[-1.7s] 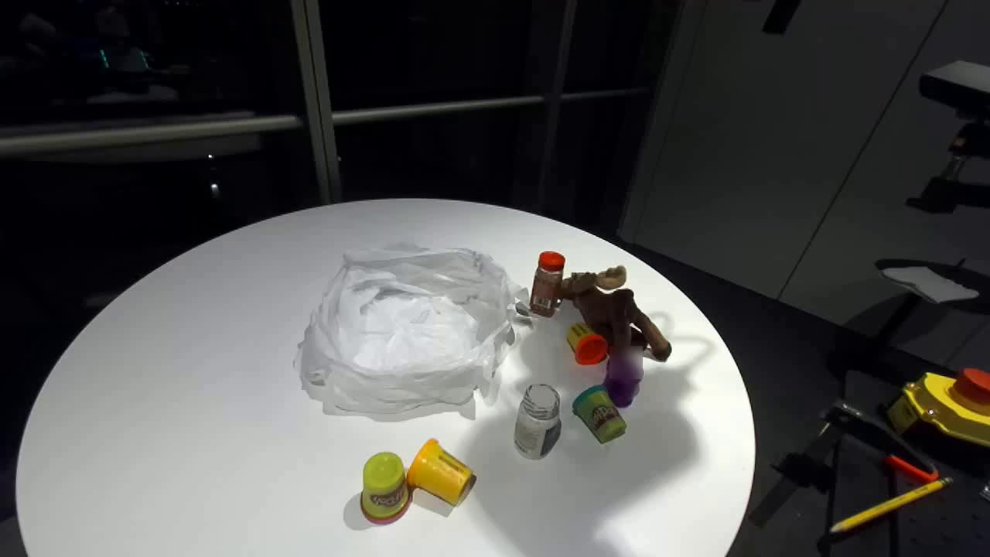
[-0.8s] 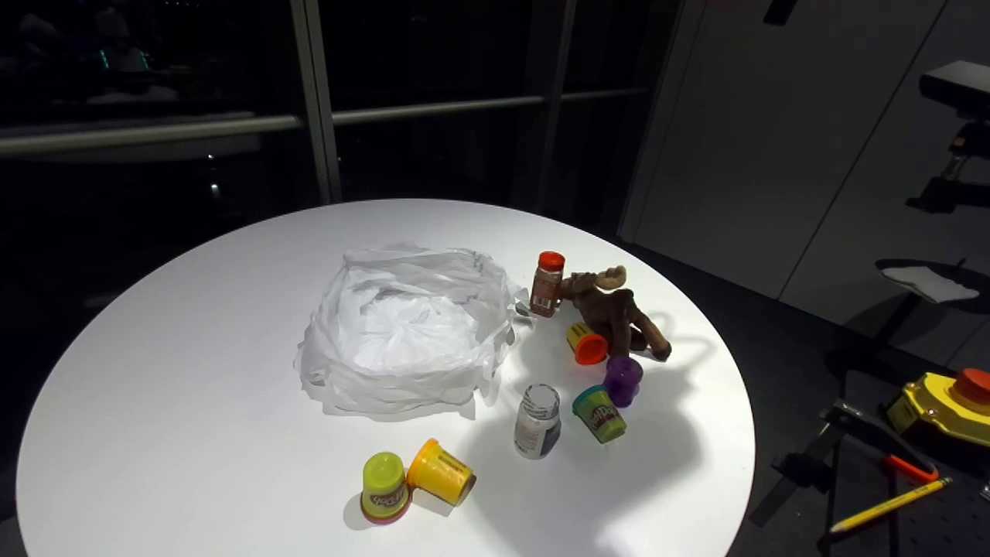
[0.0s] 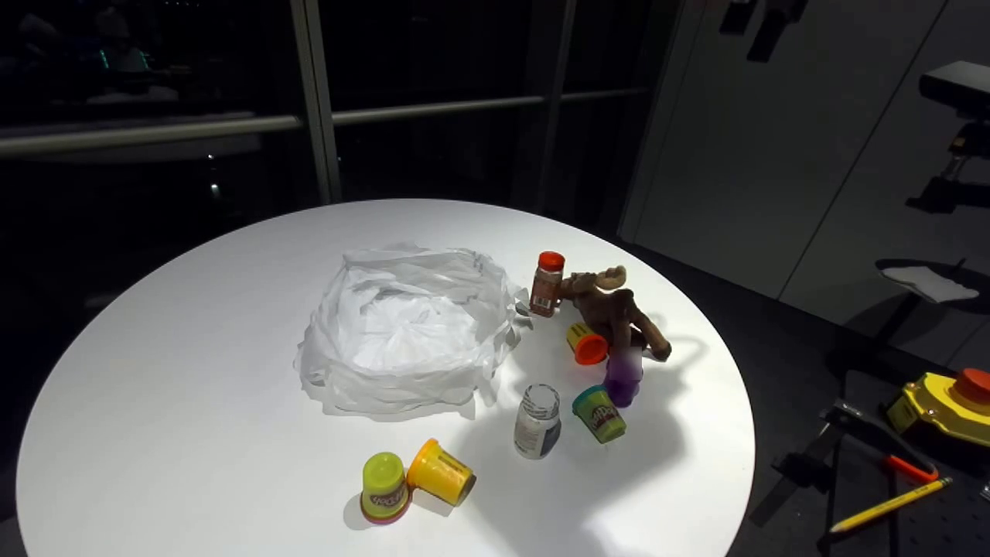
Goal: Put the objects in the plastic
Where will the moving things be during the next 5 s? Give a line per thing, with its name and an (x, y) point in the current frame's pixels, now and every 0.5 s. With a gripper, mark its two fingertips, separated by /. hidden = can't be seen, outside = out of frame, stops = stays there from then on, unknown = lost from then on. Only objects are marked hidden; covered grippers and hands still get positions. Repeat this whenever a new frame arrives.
spice jar with red lid: (546, 285) (546, 285) (546, 285) (546, 285) (546, 285) (553, 281) (559, 277) (527, 273) (490, 267) (471, 312) (465, 326)
gripper: (756, 64)/(732, 42) (671, 156)/(638, 156) (632, 227)/(598, 242) (603, 267)/(573, 287) (577, 252)/(550, 275) (563, 252)/(536, 273) (565, 254)/(551, 265) (551, 218)/(535, 228) (496, 210)/(476, 219) (479, 290)/(459, 302) (482, 292)/(456, 312)

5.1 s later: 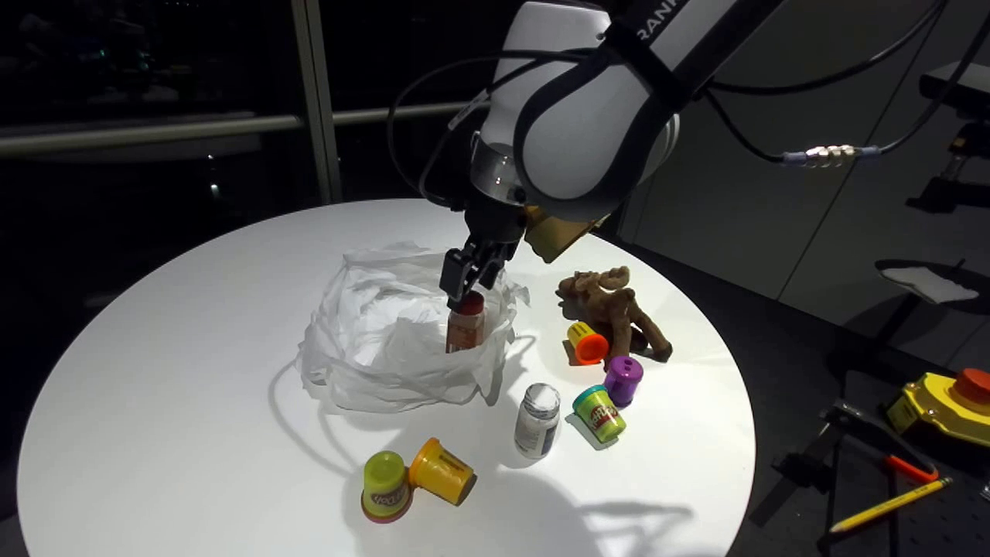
clear lidless jar: (537, 421) (537, 421) (537, 421) (537, 421) (537, 421) (537, 421) (537, 421) (537, 421) (537, 421) (540, 416) (518, 367)
gripper: (484, 286)/(455, 309) (523, 237)/(481, 264) (584, 301)/(538, 335) (614, 344)/(576, 376) (614, 362)/(582, 393) (616, 367)/(584, 398) (608, 380)/(581, 425) (580, 376)/(552, 435) (561, 367)/(530, 421) (553, 392)/(534, 423) (544, 350)/(524, 378)

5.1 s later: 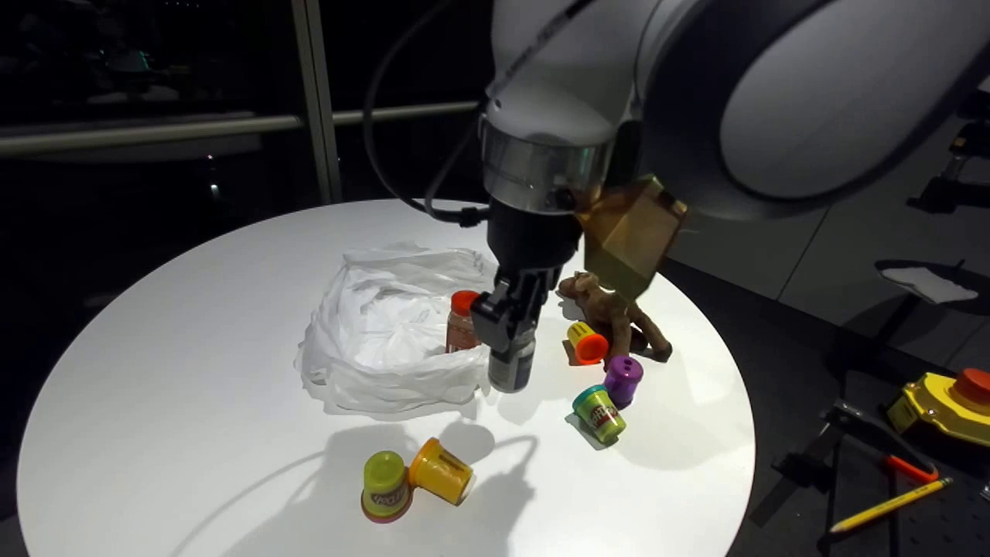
clear lidless jar: (512, 353) (477, 346) (442, 339) (419, 335) stops
small purple container: (622, 381) (622, 381) (622, 381) (622, 381) (622, 381) (622, 381) (622, 381) (622, 381) (623, 382) (621, 378) (608, 358)
gripper: (525, 329)/(503, 357) (450, 305)/(427, 333) (429, 301)/(407, 325) (437, 296)/(401, 332) (454, 278)/(404, 322) (596, 297)/(545, 336) (680, 358)/(633, 388) (663, 371)/(619, 399) (653, 365)/(608, 388) (640, 375)/(611, 387) (634, 369)/(608, 379)

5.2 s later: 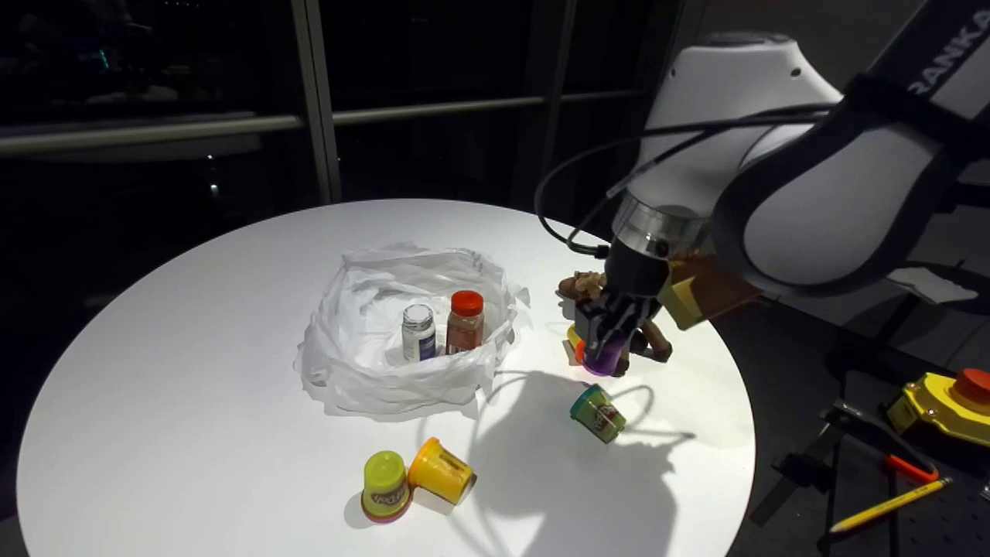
small purple container: (603, 350) (507, 262) (452, 241) (451, 271) (450, 304) (450, 317) stops
gripper: (617, 343)/(592, 356) (521, 247)/(492, 261) (469, 234)/(440, 248) (467, 266)/(442, 279) (464, 287)/(439, 300) (469, 268)/(422, 290) (485, 231)/(433, 253) (582, 282)/(537, 319) (673, 364)/(645, 413) (651, 397)/(635, 451) (604, 398)/(584, 448)

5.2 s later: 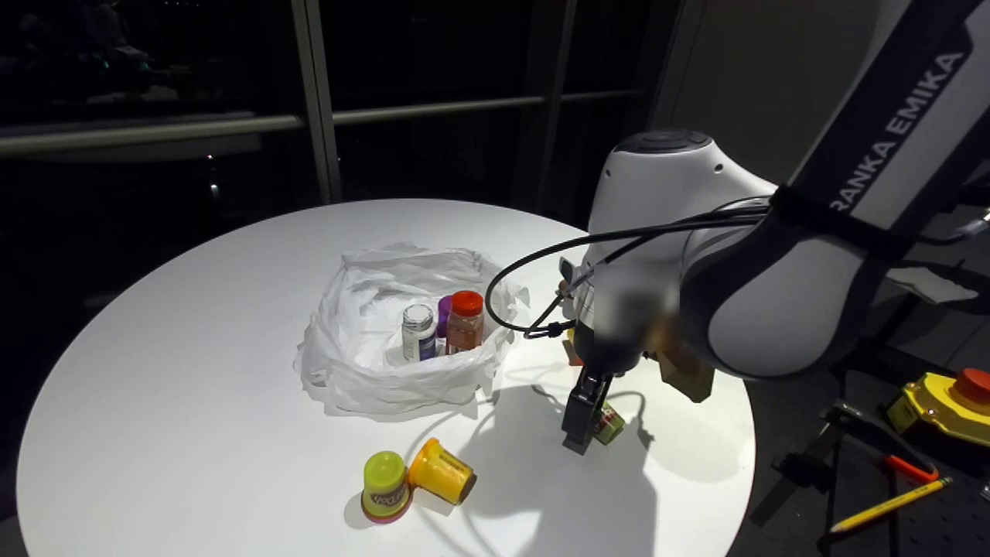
Play-Doh tub with teal lid: (597, 416) (541, 363) (485, 310) (438, 270) (416, 265) (392, 305) (374, 317) stops
gripper: (597, 396)/(577, 441) (589, 408)/(574, 433) (522, 331)/(498, 354) (435, 248)/(403, 261) (426, 262)/(399, 274) (421, 260)/(385, 275) (421, 246)/(369, 263) (469, 247)/(416, 263) (573, 277)/(521, 294) (625, 306)/(573, 320) (620, 327)/(570, 340)

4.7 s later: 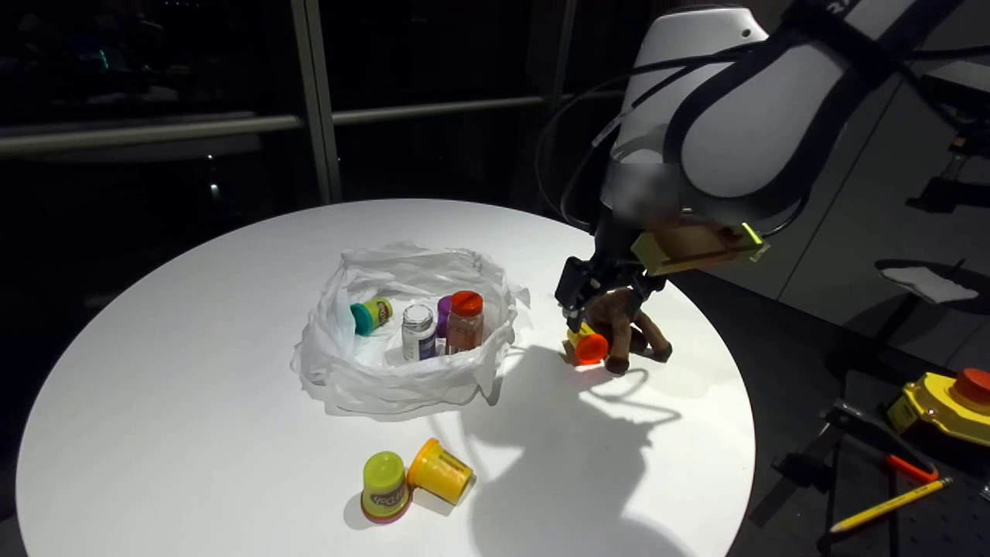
Play-Doh tub with orange lid: (586, 344) (586, 344) (586, 344) (581, 334) (573, 317) (529, 272) (441, 246) (422, 282) (421, 294) (420, 306) (419, 314)
gripper: (627, 316)/(575, 329) (612, 328)/(562, 341) (599, 329)/(551, 341) (595, 336)/(556, 347) (581, 328)/(560, 333) (532, 254)/(509, 259) (440, 232)/(414, 237) (421, 273)/(397, 281) (413, 279)/(373, 297) (390, 248)/(333, 271) (395, 294)/(327, 342)

